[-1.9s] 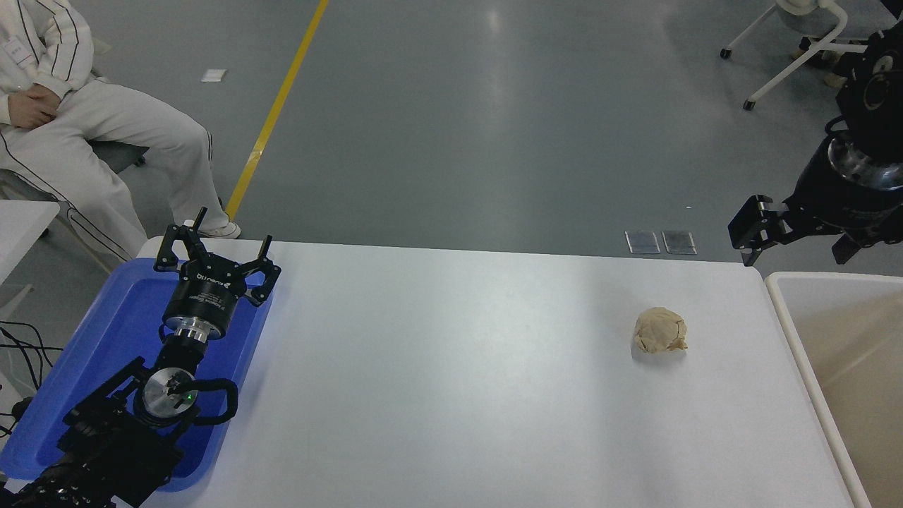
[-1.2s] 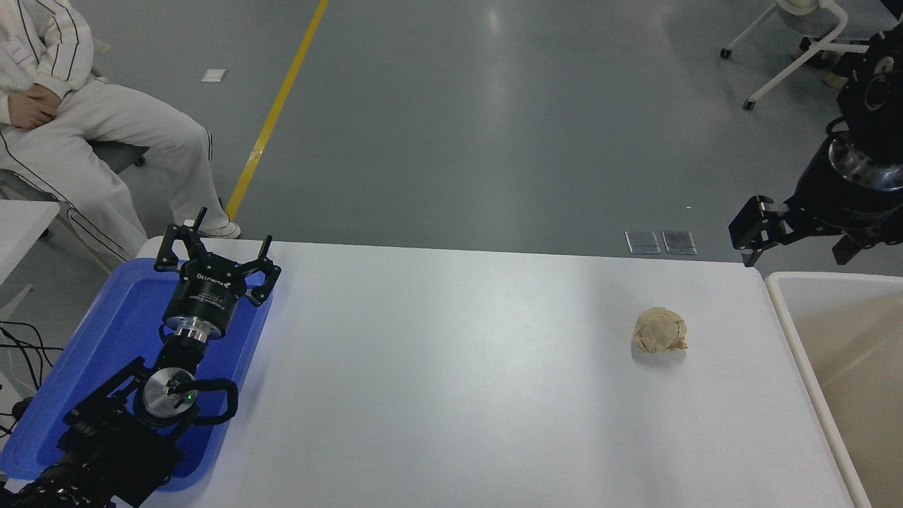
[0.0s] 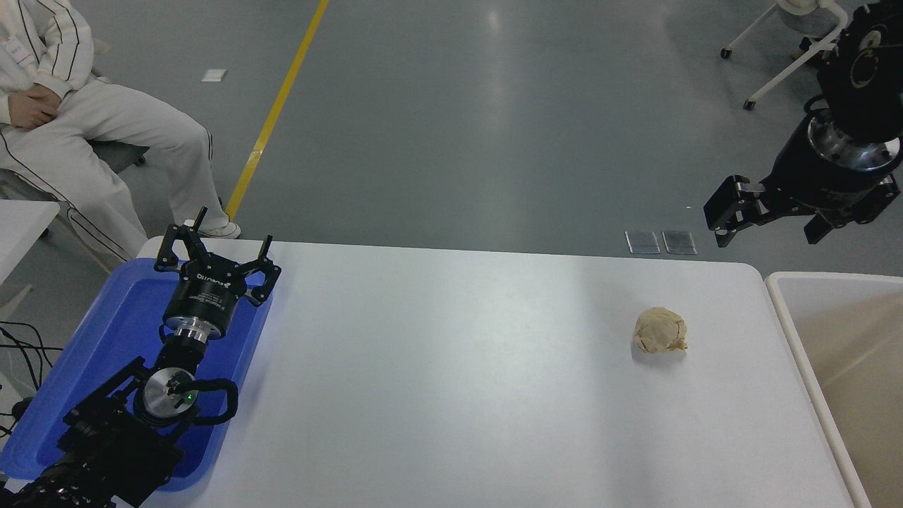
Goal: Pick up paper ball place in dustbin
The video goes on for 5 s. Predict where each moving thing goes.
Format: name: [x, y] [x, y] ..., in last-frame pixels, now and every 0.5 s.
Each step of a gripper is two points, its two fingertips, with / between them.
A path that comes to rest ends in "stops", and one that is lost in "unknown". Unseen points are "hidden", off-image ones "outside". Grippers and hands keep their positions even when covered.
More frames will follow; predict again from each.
robot's right gripper: [726, 237]/[810, 235] [697, 229]/[779, 221] [684, 234]/[762, 226] [680, 257]/[754, 251] [679, 262]/[747, 262] [654, 275]/[716, 276] [646, 285]/[705, 288] [649, 299]/[706, 307] [647, 303]/[701, 315] [642, 312]/[695, 326] [644, 314]/[697, 328]

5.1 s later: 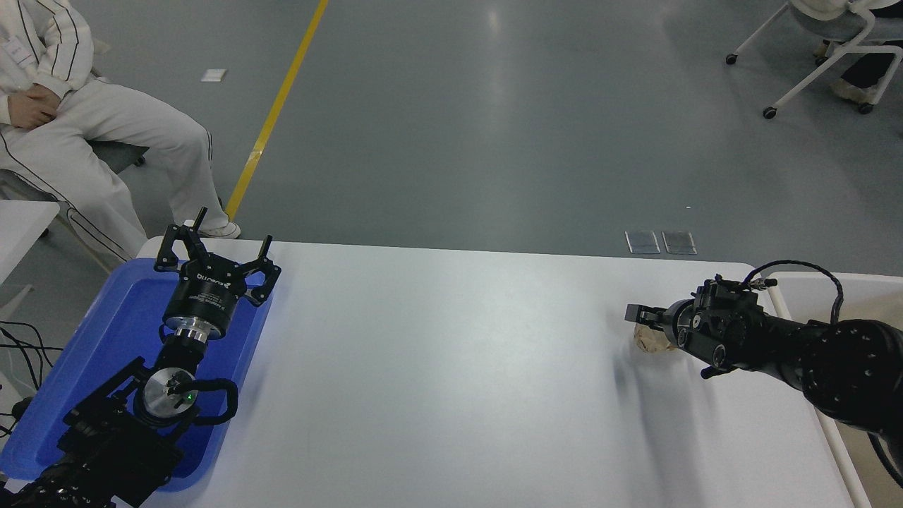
crumpled brown paper ball: [660, 332] [656, 332] [659, 325] [669, 315] [688, 309] [718, 276] [757, 238] [799, 211] hidden hidden hidden
robot's right gripper: [644, 315]/[695, 328] [656, 329]/[662, 331] [649, 328]/[649, 328] [667, 313]/[667, 313] [679, 309]/[679, 309] [707, 282]/[707, 282] [740, 213]/[740, 213] [789, 205]/[789, 205] outside outside outside

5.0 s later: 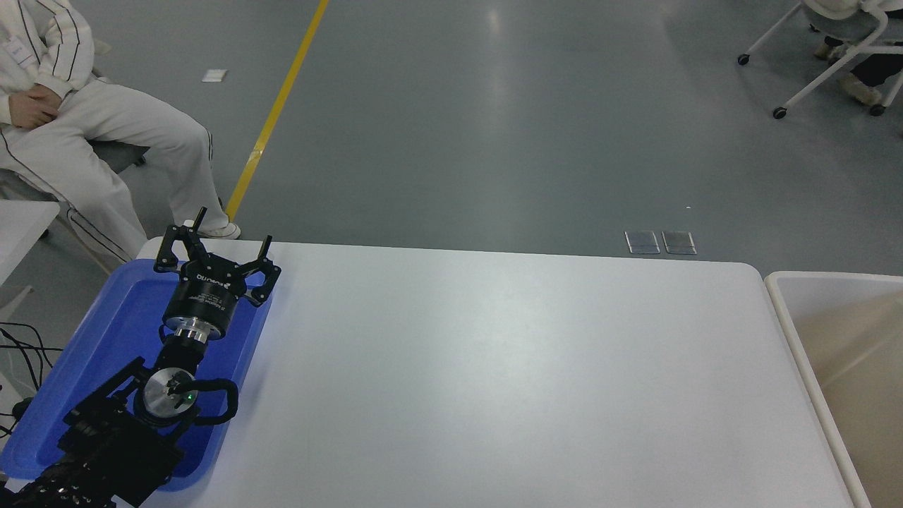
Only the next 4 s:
robot's right gripper: outside outside outside outside outside outside [900, 299]/[885, 355] [842, 224]/[805, 271] [762, 196]/[716, 235]

